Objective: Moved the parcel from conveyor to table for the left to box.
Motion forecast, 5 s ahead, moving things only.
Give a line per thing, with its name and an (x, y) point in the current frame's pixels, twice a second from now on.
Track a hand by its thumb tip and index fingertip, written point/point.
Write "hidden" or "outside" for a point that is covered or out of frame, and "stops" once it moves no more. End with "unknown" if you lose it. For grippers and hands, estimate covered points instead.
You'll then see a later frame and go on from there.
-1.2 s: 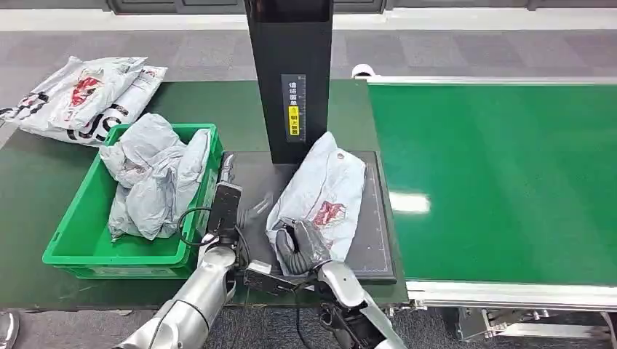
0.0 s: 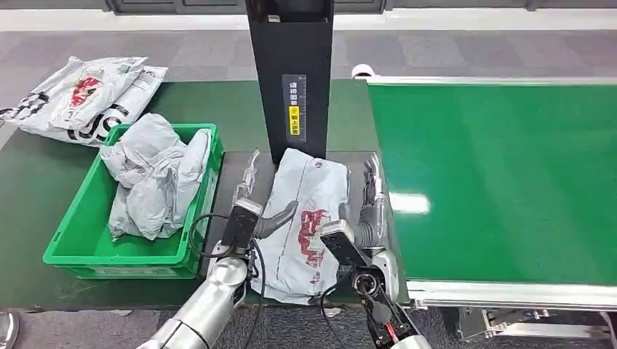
white plastic parcel with red print: (304, 227) (305, 228) (311, 228) (309, 221) (255, 169) (157, 122) (114, 153) (139, 161) (140, 169) (130, 172) (129, 172)
left robot hand: (294, 204)/(257, 150) (311, 222)/(301, 185) (322, 234)/(317, 212) (316, 234)/(310, 216) (260, 191)/(249, 166) (161, 138)/(142, 114) (132, 155)/(116, 142) (165, 173)/(147, 168) (164, 164)/(140, 153) (149, 146)/(119, 119) (147, 148)/(116, 117)
right robot hand: (343, 206)/(374, 154) (371, 204)/(402, 149) (385, 203)/(416, 146) (385, 207)/(416, 148) (386, 214)/(417, 157) (390, 220)/(423, 163) (395, 222)/(428, 164) (400, 221)/(432, 163) (403, 219)/(436, 162) (405, 213)/(439, 157) (404, 209)/(439, 153)

